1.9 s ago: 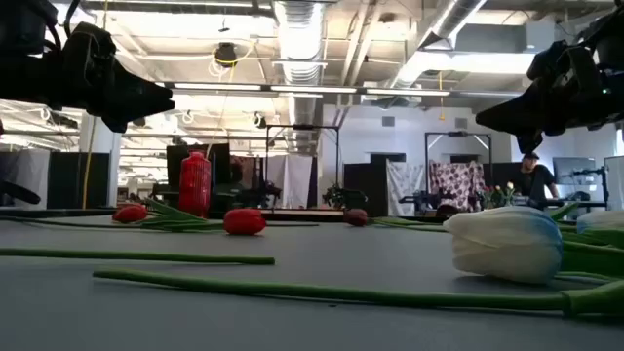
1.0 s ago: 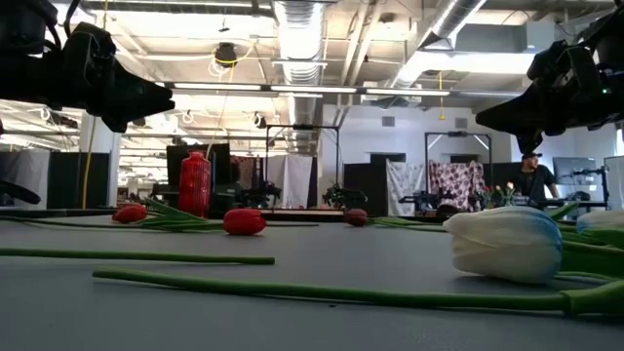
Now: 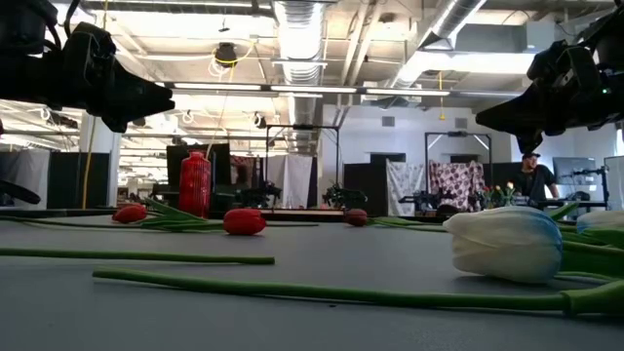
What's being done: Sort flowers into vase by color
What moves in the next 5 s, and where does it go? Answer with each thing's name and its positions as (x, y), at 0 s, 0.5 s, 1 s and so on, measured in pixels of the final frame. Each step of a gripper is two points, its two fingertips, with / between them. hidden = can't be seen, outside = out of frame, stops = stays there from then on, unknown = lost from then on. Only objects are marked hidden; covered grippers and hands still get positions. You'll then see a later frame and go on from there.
robot's left gripper: (173, 106)/(171, 98) (173, 106)/(171, 98) (173, 108)/(171, 93) (173, 112)/(173, 95) (176, 108)/(177, 92) (202, 90)/(201, 76) (226, 60)/(222, 47) (239, 37)/(234, 26) (244, 36)/(238, 30) (245, 37)/(240, 31) (244, 63)/(239, 58)
robot's right gripper: (476, 125)/(475, 128) (476, 125)/(475, 128) (475, 122)/(474, 125) (475, 116)/(473, 118) (472, 95)/(471, 98) (454, 69)/(453, 72) (421, 42)/(420, 47) (471, 83)/(471, 87) (450, 149)/(454, 156) (447, 212)/(454, 212) (450, 215)/(447, 213)

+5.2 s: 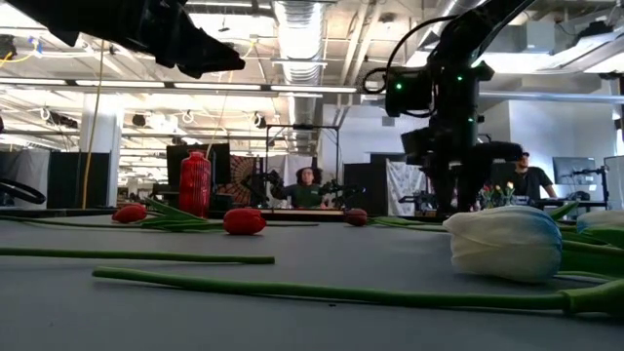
white and blue tulip: (546, 228) (546, 228) (546, 228) (546, 228) (546, 228) (545, 228) (539, 226) (503, 189) (401, 56) (297, 15) (267, 34)
robot's left gripper: (243, 65)/(238, 59) (243, 65)/(239, 57) (244, 63)/(240, 52) (244, 63)/(241, 51) (244, 63)/(241, 51) (244, 63)/(241, 51) (244, 65)/(242, 53) (247, 54)/(246, 42) (246, 60)/(244, 47) (224, 107)/(221, 98) (195, 94)/(191, 89)
robot's right gripper: (460, 217)/(442, 214) (463, 214)/(437, 213) (460, 213)/(440, 214) (483, 221)/(467, 225) (488, 232)/(471, 235) (489, 244)/(474, 246) (477, 247)/(476, 247) (434, 210)/(433, 210) (365, 88)/(365, 88) outside outside

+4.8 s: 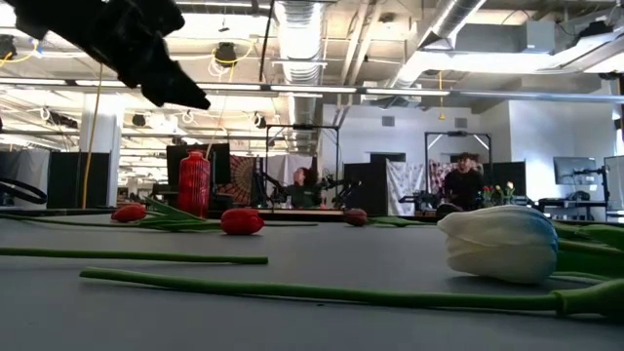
robot's left gripper: (208, 105)/(204, 98) (171, 107)/(170, 104) (167, 110)/(167, 105) stops
robot's right gripper: outside outside outside outside outside outside outside outside outside outside outside/(143, 21)

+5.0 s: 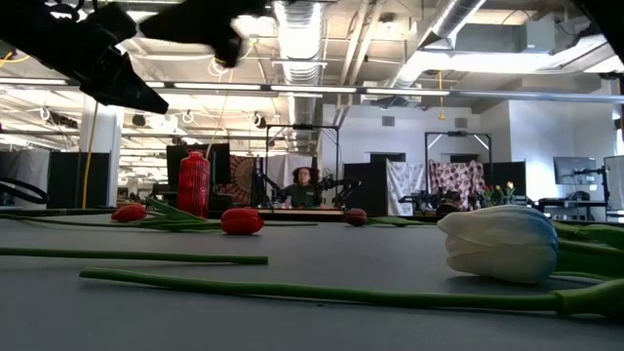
white and blue tulip: (529, 247) (529, 247) (529, 247) (529, 247) (529, 247) (529, 247) (529, 247) (529, 247) (531, 246) (485, 196) (453, 94)
red tulip: (402, 298) (402, 298) (402, 298) (402, 298) (402, 298) (402, 298) (402, 298) (402, 298) (413, 299) (430, 294) (446, 191)
robot's right gripper: outside/(143, 21) (444, 23)/(410, 71) outside/(595, 121) outside/(599, 155) (621, 151)/(563, 173) outside/(564, 183) outside outside outside outside (509, 116)/(505, 120)

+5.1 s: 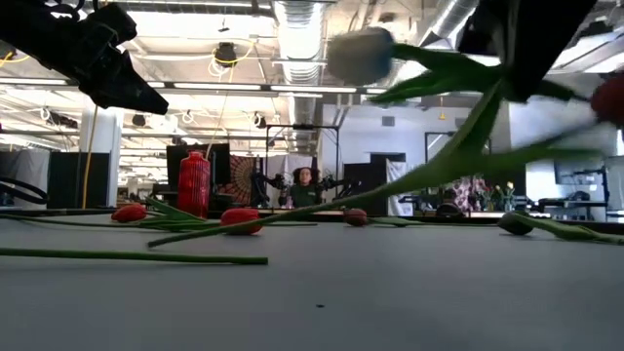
white and blue tulip: (449, 72) (497, 100) (527, 148) (531, 231) (531, 235) (531, 235) (517, 207) (473, 93) hidden hidden hidden
red tulip: (449, 166) (488, 208) (483, 268) (483, 269) (483, 269) (483, 269) (483, 268) (474, 267) (467, 265) (459, 261) (458, 261)
robot's left gripper: (166, 111)/(167, 107) (166, 111)/(167, 107) (166, 111)/(167, 106) (166, 111)/(167, 106) (166, 111)/(167, 107) (166, 111)/(167, 106) (167, 110)/(167, 104) (188, 62)/(188, 53) (188, 93)/(189, 82) (190, 106)/(192, 95) (188, 112)/(189, 103)
robot's right gripper: (526, 99)/(522, 103) outside outside (619, 170)/(584, 178) outside outside outside (491, 103)/(492, 104) (416, 49)/(416, 50) outside outside

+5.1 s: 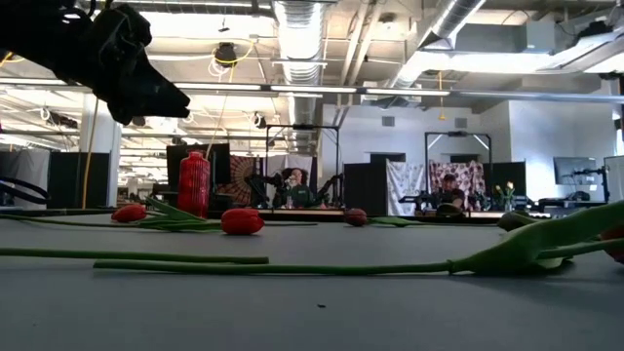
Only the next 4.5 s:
robot's left gripper: (188, 112)/(189, 103) (182, 123)/(183, 114) (181, 126)/(181, 117) (180, 128)/(180, 120) stops

